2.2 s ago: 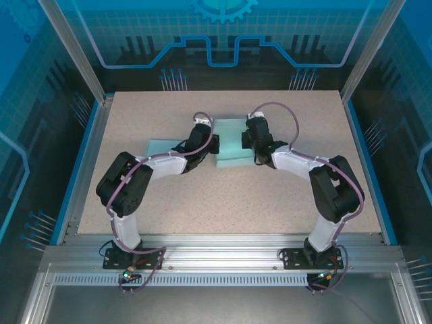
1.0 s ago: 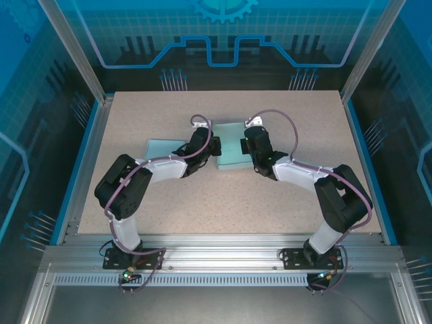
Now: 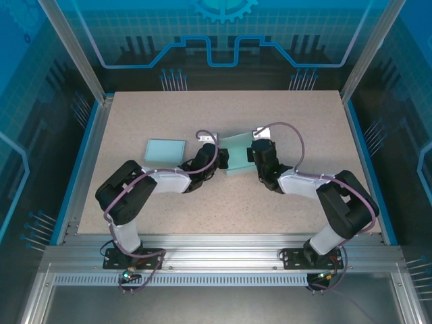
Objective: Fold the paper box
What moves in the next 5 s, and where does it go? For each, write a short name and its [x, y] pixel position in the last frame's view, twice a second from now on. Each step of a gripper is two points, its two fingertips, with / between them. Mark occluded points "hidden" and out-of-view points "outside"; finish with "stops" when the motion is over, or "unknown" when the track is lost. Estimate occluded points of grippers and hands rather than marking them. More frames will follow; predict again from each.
light blue paper box: [238, 154] [238, 161] [237, 166] [234, 168] [232, 169] [230, 170] [228, 171] [227, 174] [227, 180] stops
robot's left gripper: [224, 152]/[226, 152] [225, 160]/[229, 160] [223, 169]/[231, 170] [211, 178]/[228, 182] [193, 166]/[209, 169] [211, 128]/[223, 130] [232, 150]/[240, 151] [232, 166]/[238, 166] [232, 167]/[238, 168] [230, 166]/[238, 167] [207, 155]/[228, 155]
robot's right gripper: [257, 141]/[257, 141] [258, 148]/[258, 148] [257, 155]/[257, 155] [253, 158]/[253, 158] [251, 159]/[251, 159] [250, 160]/[250, 160] [248, 162]/[249, 162] [245, 179]/[256, 175] [252, 174]/[273, 171] [249, 171]/[267, 170] [243, 177]/[256, 176]

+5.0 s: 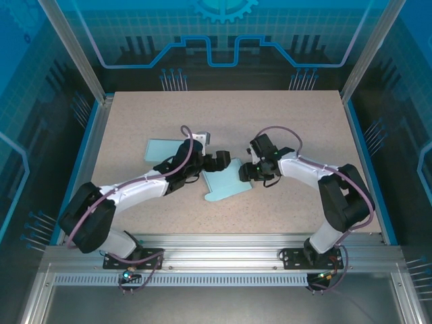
light blue paper box: [227, 180] [223, 177] [219, 175] [218, 171] [218, 167] [222, 164] [229, 162] [232, 161] [233, 162] [230, 171] [228, 177]
robot's left gripper: [207, 155]/[227, 155] [191, 169]/[208, 168] [194, 172]/[202, 171] [199, 170]/[201, 169] [199, 168]/[200, 168] [193, 171]/[201, 166] [211, 168]/[225, 189] [215, 159]/[226, 175] [222, 164]/[226, 172] [213, 168]/[217, 177] [214, 181]/[217, 190]
robot's right gripper: [243, 177]/[256, 176] [239, 175]/[250, 174] [239, 174]/[251, 175] [232, 175]/[242, 179] [229, 168]/[238, 172] [231, 167]/[236, 170] [246, 159]/[250, 164] [246, 162]/[250, 167] [247, 159]/[252, 167] [262, 152]/[269, 162] [258, 158]/[269, 160]

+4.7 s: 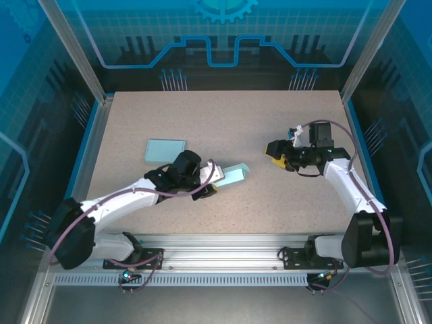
robot's left gripper: [211, 179]/[215, 188] [214, 177]/[218, 190] [213, 172]/[220, 191] [198, 157]/[211, 168] [193, 175]/[207, 183] [195, 174]/[205, 180] [201, 173]/[205, 175] stops
robot's right gripper: [264, 152]/[272, 160] [252, 165]/[263, 165] [248, 165]/[259, 161] [248, 162]/[258, 158] [245, 165]/[254, 160] [244, 165]/[250, 162] [243, 166]/[243, 166] stops

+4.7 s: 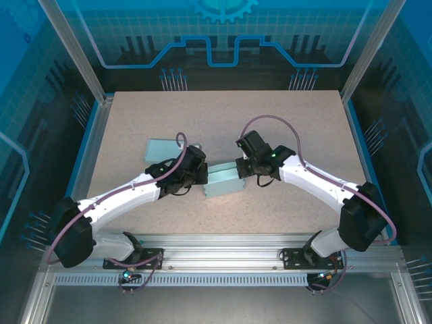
light blue paper box: [224, 180] [226, 184] [229, 186] [231, 174] [233, 172] [237, 177] [243, 181] [246, 185] [248, 185] [242, 173] [244, 173]
robot's left gripper: [203, 172]/[203, 172] [203, 179]/[204, 179] [205, 176]/[206, 176] [209, 163]/[209, 163] [214, 159]/[214, 159] [216, 167]/[217, 167] [223, 172]/[224, 172] [230, 174]/[230, 175] [230, 173]/[231, 173] [224, 163]/[224, 163] [224, 162]/[225, 163]
robot's right gripper: [242, 167]/[243, 167] [243, 172]/[244, 172] [245, 170]/[245, 170] [246, 157]/[246, 157] [251, 161]/[252, 161] [255, 167]/[255, 167] [262, 173]/[264, 173] [260, 176]/[272, 174] [268, 167]/[280, 169] [263, 162]/[275, 165] [258, 156]/[269, 160]

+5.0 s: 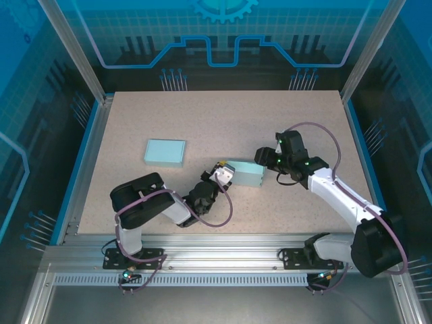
robot's left gripper: [224, 162]/[225, 163] [225, 163]/[225, 163] [215, 161]/[228, 168] [206, 169]/[227, 181] [200, 140]/[222, 141] [209, 159]/[225, 157] [213, 164]/[222, 161] [217, 164]/[221, 162] [214, 164]/[219, 162] [206, 162]/[217, 161] [222, 145]/[231, 163]
robot's right gripper: [258, 156]/[269, 160] [259, 161]/[267, 165] [258, 162]/[266, 166] [257, 160]/[264, 163] [256, 160]/[264, 163] [256, 161]/[264, 163] [256, 161]/[264, 163] [255, 160]/[263, 162] [250, 160]/[263, 162] [250, 158]/[266, 159] [258, 156]/[280, 154]

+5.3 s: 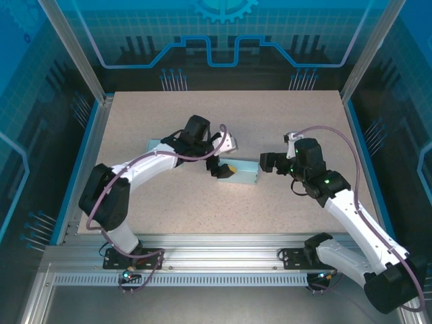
light blue paper box: [238, 171] [238, 172] [239, 168] [235, 155] [230, 147] [227, 150] stops
robot's left gripper: [231, 149]/[235, 171] [235, 158]/[237, 177] [235, 164]/[235, 174] [230, 150]/[231, 160] [228, 144]/[229, 152] [224, 144]/[226, 164] [218, 152]/[226, 175] [146, 141]/[173, 145] [123, 161]/[148, 158] [136, 154]/[160, 154] [135, 153]/[158, 151]
robot's right gripper: [264, 156]/[288, 155] [271, 157]/[296, 158] [279, 158]/[304, 160] [281, 158]/[306, 162] [282, 159]/[307, 163] [283, 160]/[308, 164] [282, 158]/[308, 162] [280, 155]/[305, 158] [280, 158]/[305, 158] [281, 148]/[306, 147] [284, 149]/[308, 147]

